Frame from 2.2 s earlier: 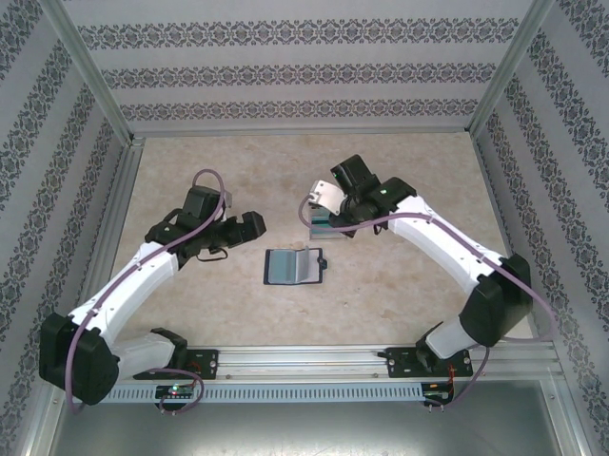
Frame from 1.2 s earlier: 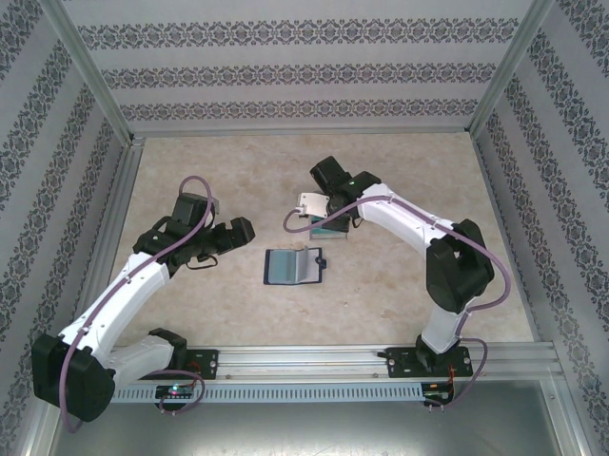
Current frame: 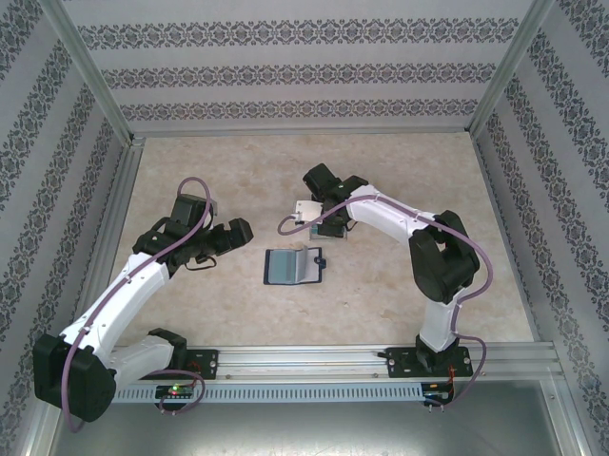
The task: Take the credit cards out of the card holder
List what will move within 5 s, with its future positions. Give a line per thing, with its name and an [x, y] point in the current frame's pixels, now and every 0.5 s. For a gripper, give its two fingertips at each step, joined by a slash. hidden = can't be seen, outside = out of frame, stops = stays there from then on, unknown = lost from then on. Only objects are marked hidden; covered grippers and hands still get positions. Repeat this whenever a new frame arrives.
robot's left gripper: [219, 247]/[248, 235] [219, 247]/[248, 235] [219, 249]/[248, 237] [219, 251]/[248, 238] [220, 251]/[249, 239] [236, 252]/[255, 243] [245, 255]/[260, 247] [257, 256]/[269, 250] [271, 264]/[281, 259] [275, 268]/[285, 263] [280, 266]/[291, 260]
robot's right gripper: [328, 224]/[328, 224] [326, 226]/[326, 226] [326, 228]/[326, 224] [326, 227]/[328, 220] [326, 225]/[328, 217] [310, 221]/[315, 217] [286, 259]/[292, 257] [309, 275]/[314, 274] stops

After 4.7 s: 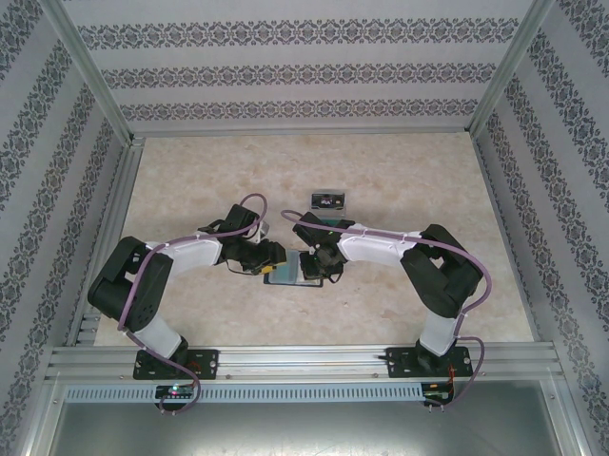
robot's left gripper: [276, 267]/[286, 262] [282, 266]/[294, 259] [295, 262]/[307, 256] [311, 262]/[324, 258] [287, 245]/[297, 240] [278, 261]/[280, 260] [277, 266]/[278, 266] stops
robot's right gripper: [311, 276]/[313, 276] [311, 276]/[313, 276] [314, 274]/[317, 274] [331, 269]/[335, 270] [321, 257]/[326, 258] [294, 261]/[297, 261] [300, 266]/[305, 267] [299, 268]/[303, 269] [298, 269]/[302, 270] [300, 269]/[300, 269] [306, 267]/[308, 268]

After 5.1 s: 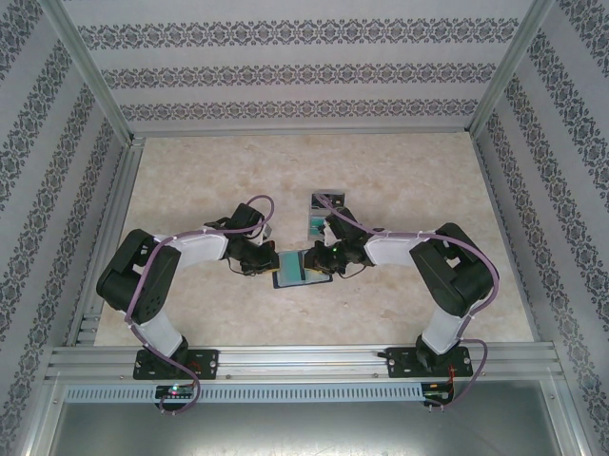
teal card with black stripe: [294, 267] [293, 266] [296, 266] [300, 265] [317, 261] [326, 242] [327, 225] stops
robot's left gripper: [278, 269]/[278, 269] [278, 269]/[278, 269] [278, 269]/[278, 269] [278, 269]/[278, 269] [278, 269]/[278, 269] [276, 269]/[279, 268] [270, 252]/[283, 248] [242, 247]/[271, 239] [238, 250]/[267, 241] stops
robot's right gripper: [305, 267]/[309, 268] [302, 267]/[306, 268] [302, 267]/[302, 267] [312, 265]/[312, 265] [330, 260]/[330, 260] [339, 236]/[340, 236] [332, 219]/[332, 219] [332, 220]/[332, 220] [331, 221]/[331, 220] [328, 225]/[328, 224] [327, 225]/[327, 225]

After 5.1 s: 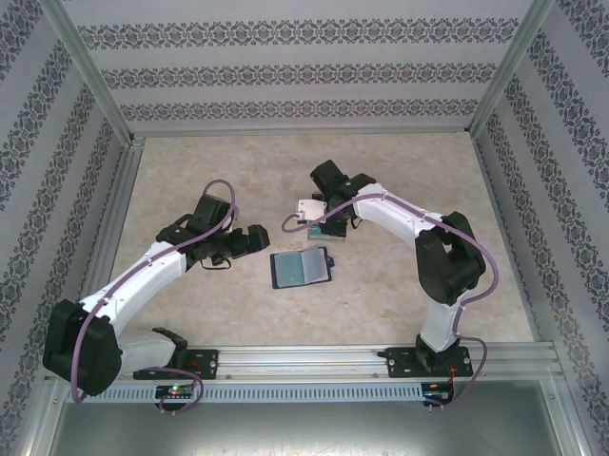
robot's left gripper: [236, 252]/[265, 243] [234, 254]/[263, 244] [233, 255]/[263, 245] [233, 255]/[263, 246] [236, 257]/[264, 247] [256, 259]/[273, 250] [271, 264]/[283, 258] [277, 272]/[289, 266] [280, 273]/[291, 268] [281, 272]/[298, 265] [283, 270]/[307, 260]
robot's right gripper: [327, 225]/[327, 225] [326, 228]/[326, 225] [325, 229]/[326, 225] [327, 224]/[328, 219] [328, 214]/[330, 209] [315, 248]/[322, 243] [320, 266]/[327, 263] stops

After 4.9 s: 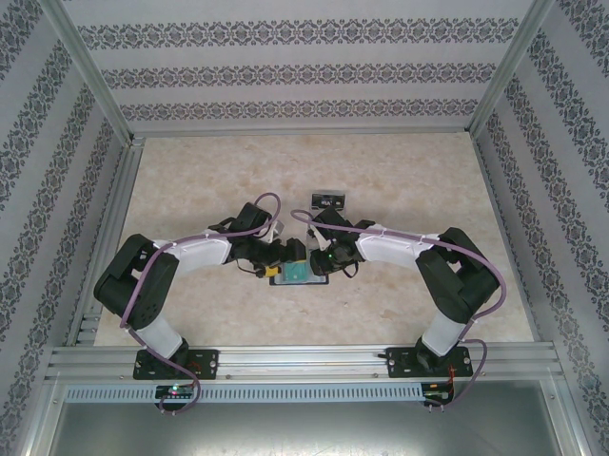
dark blue card holder: [299, 267] [304, 265] [308, 264] stops
teal card with chip: [295, 267] [298, 265] [301, 264] [301, 263] [301, 263] [301, 262] [304, 261] stops
robot's left gripper: [282, 271]/[306, 261] [283, 269]/[307, 260] [286, 262]/[298, 258] [289, 268]/[291, 267] stops
robot's right gripper: [316, 269]/[324, 267] [327, 259]/[336, 258] [318, 248]/[324, 248] [305, 258]/[310, 258] [309, 261]/[314, 262] [311, 262]/[311, 262] [315, 260]/[315, 261] [316, 260]/[319, 261] [311, 263]/[314, 264] [310, 262]/[312, 263] [317, 260]/[317, 260]

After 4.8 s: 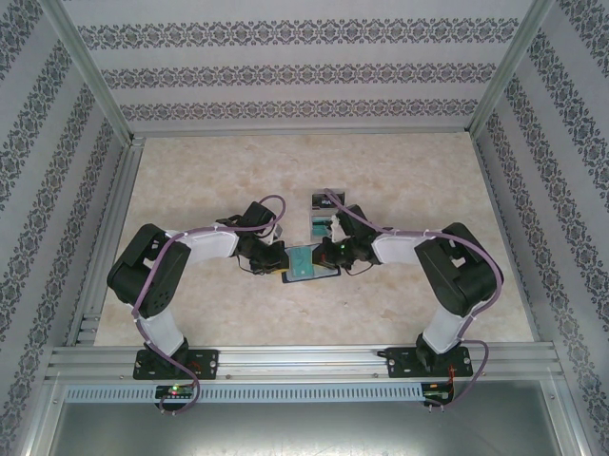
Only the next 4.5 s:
teal card with chip: [302, 261] [313, 261] [325, 257] [335, 247] [332, 226] [327, 219] [327, 223] stops
robot's left gripper: [286, 269]/[288, 269] [286, 270]/[288, 269] [286, 270]/[287, 269] [284, 265]/[289, 264] [253, 234]/[280, 224] [226, 237]/[254, 225] [224, 241]/[252, 228] stops
robot's right gripper: [312, 262]/[313, 262] [323, 262]/[324, 262] [336, 259]/[336, 259] [343, 246]/[344, 246] [341, 225]/[341, 225] [334, 220]/[335, 219] [335, 222]/[335, 222] stops

